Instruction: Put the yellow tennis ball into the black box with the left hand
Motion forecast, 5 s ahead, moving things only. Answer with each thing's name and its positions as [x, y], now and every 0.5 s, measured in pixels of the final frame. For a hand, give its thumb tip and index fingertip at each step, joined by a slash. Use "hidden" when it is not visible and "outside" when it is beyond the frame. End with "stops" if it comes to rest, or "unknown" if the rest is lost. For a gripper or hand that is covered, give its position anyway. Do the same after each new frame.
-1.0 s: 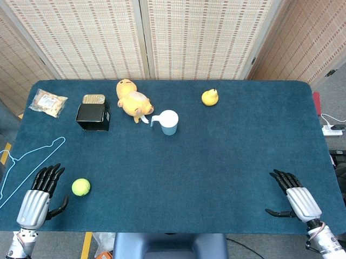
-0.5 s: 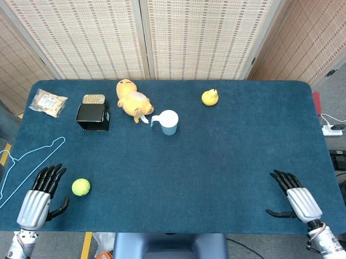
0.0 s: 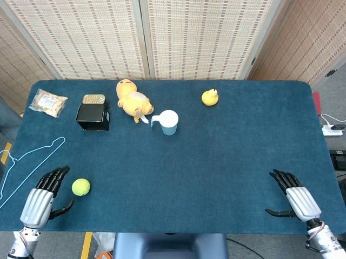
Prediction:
yellow tennis ball: [81, 187] [81, 187] [81, 187] [81, 187] [81, 187] [81, 187] [81, 187] [82, 182] [85, 167] [86, 151] [93, 120]
left robot hand: [74, 199]/[70, 168] [58, 211]/[56, 213] [79, 222]/[75, 223] [82, 209]/[78, 211] [86, 208]/[83, 210] [87, 204]/[84, 207] [86, 202]/[82, 204] [89, 194]/[84, 197] [94, 179]/[90, 181] [99, 162]/[94, 163] [102, 144]/[98, 126]

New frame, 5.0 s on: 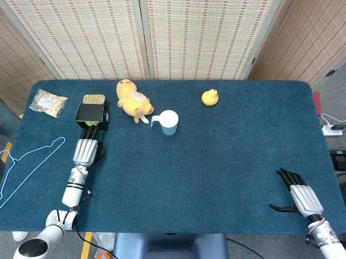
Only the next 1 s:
left robot hand: [102, 144]/[97, 126] [107, 147]/[104, 128] [106, 149]/[104, 129]

